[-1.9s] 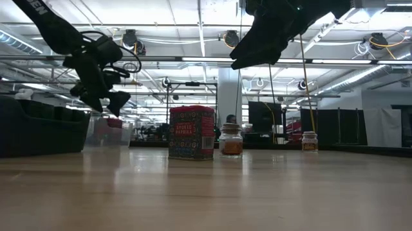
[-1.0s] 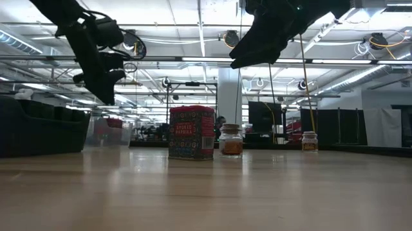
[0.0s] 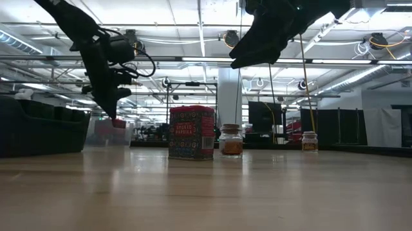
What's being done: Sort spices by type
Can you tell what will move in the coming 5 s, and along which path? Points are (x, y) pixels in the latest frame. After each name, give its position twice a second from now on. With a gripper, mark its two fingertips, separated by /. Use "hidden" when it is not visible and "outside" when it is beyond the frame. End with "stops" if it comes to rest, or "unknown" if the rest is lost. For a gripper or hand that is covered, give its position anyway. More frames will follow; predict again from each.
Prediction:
red smoked paprika tin: (191, 133) (191, 133) (191, 133) (191, 133) (191, 133) (191, 133) (187, 124) (182, 114) (177, 103) (166, 85) (154, 64)
robot's left gripper: (112, 118)/(112, 118) (113, 116)/(113, 116) (122, 98)/(122, 98) (139, 56)/(139, 56) (134, 48)/(127, 41) (140, 61)/(127, 48) (139, 61)/(127, 49) (139, 61)/(127, 49) (144, 54)/(130, 41) (151, 33)/(135, 18) (157, 38)/(146, 30)
robot's right gripper: (230, 57)/(232, 67) (230, 57)/(232, 67) (229, 56)/(232, 68) (209, 59)/(217, 73) (192, 87)/(204, 90) (188, 92)/(204, 97) (185, 106)/(202, 110) (187, 124)/(202, 124) (183, 106)/(194, 106) (158, 56)/(166, 59) (155, 55)/(163, 58)

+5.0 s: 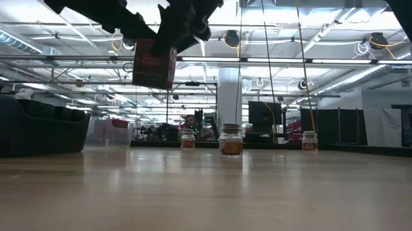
red smoked paprika tin: (154, 64) (155, 64) (156, 66) (157, 66) (158, 67) (159, 68) (156, 68) (154, 69) (151, 75) (133, 85) (104, 98)
robot's left gripper: (157, 38)/(146, 30) (163, 37)/(154, 31) (165, 35)/(156, 28) (176, 40)/(166, 32) (167, 51)/(155, 41) (161, 58)/(147, 49) (162, 58)/(148, 48) (160, 56)/(150, 50) (158, 63)/(151, 60) (135, 69)/(139, 70) (101, 83)/(111, 84)
robot's right gripper: (155, 55)/(163, 58) (156, 56)/(164, 59) (158, 58)/(165, 60) (158, 58)/(165, 60) (160, 59)/(166, 61) (160, 61)/(167, 63) (156, 59)/(164, 62) (156, 59)/(164, 63) (163, 55)/(171, 57) (192, 74)/(199, 72) (223, 62)/(233, 67)

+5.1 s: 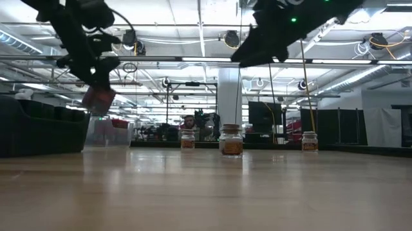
red smoked paprika tin: (99, 101) (97, 113) (95, 124) (94, 132) stops
robot's left gripper: (96, 87)/(107, 89) (86, 97)/(99, 99) (88, 109)/(101, 111) (89, 115)/(105, 118) (96, 101)/(112, 101) (146, 57)/(143, 38) (148, 64)/(151, 45) (151, 67)/(151, 52) (154, 51)/(147, 33) (154, 53)/(146, 35) (153, 53)/(145, 36)
robot's right gripper: (230, 61)/(239, 66) (236, 60)/(243, 66) (236, 60)/(243, 66) (236, 60)/(243, 66) (235, 58)/(242, 66) (233, 64)/(234, 75) (235, 105)/(232, 107) (232, 128)/(229, 128) (235, 137)/(232, 136) (233, 156)/(233, 152) (233, 150)/(235, 149)

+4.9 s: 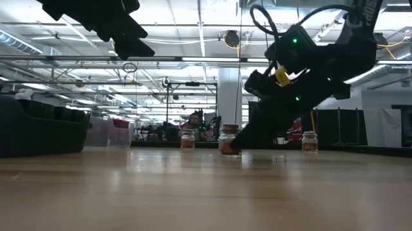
corked glass spice jar: (230, 141) (227, 141) (221, 133) (216, 124) (215, 123) (215, 122) (214, 120) (213, 119) (211, 119) (209, 110) (205, 97)
robot's left gripper: (153, 53)/(145, 36) (152, 55)/(144, 37) (152, 54)/(145, 37) (174, 66)/(166, 50) (206, 89)/(203, 82) (218, 112)/(217, 108) (220, 114)/(221, 111) (221, 114)/(220, 110) (221, 114)/(220, 110) (220, 113)/(219, 111) (194, 70)/(185, 60)
robot's right gripper: (231, 147)/(232, 147) (226, 157)/(228, 156) (221, 149)/(222, 148) (215, 138)/(217, 139) (214, 137)/(216, 138) (214, 136)/(215, 137) (214, 135)/(215, 136) (210, 130)/(212, 132) stops

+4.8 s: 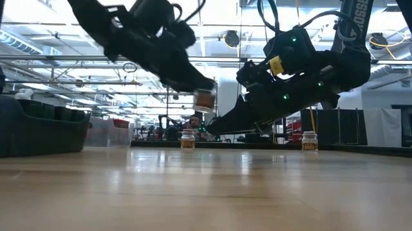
robot's left gripper: (213, 92)/(212, 87) outside outside outside outside outside outside outside outside outside outside
robot's right gripper: (209, 131)/(211, 133) (210, 132)/(212, 134) (209, 132)/(213, 135) (207, 125)/(211, 132) (199, 117)/(205, 124) (199, 117)/(205, 124) (199, 117)/(205, 124) (198, 111)/(203, 118) (197, 110)/(202, 115) (199, 115)/(202, 121) (202, 121)/(203, 124)

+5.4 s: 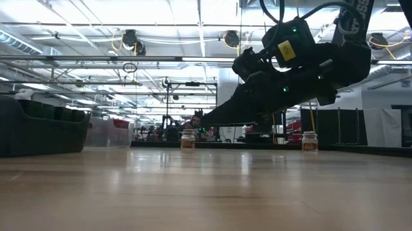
corked glass spice jar: hidden hidden hidden hidden (57, 1) (71, 2) (96, 3) (100, 2) (102, 2) (114, 11) hidden
robot's left gripper: outside outside outside outside (34, 26)/(18, 2) (66, 26)/(53, 5) (91, 27)/(81, 6) (95, 22)/(85, 0) (97, 25)/outside (100, 16)/outside outside
robot's right gripper: (202, 121)/(203, 124) (202, 120)/(203, 123) (201, 117)/(201, 120) (195, 73)/(192, 84) outside outside outside outside outside (120, 18)/(122, 22) outside

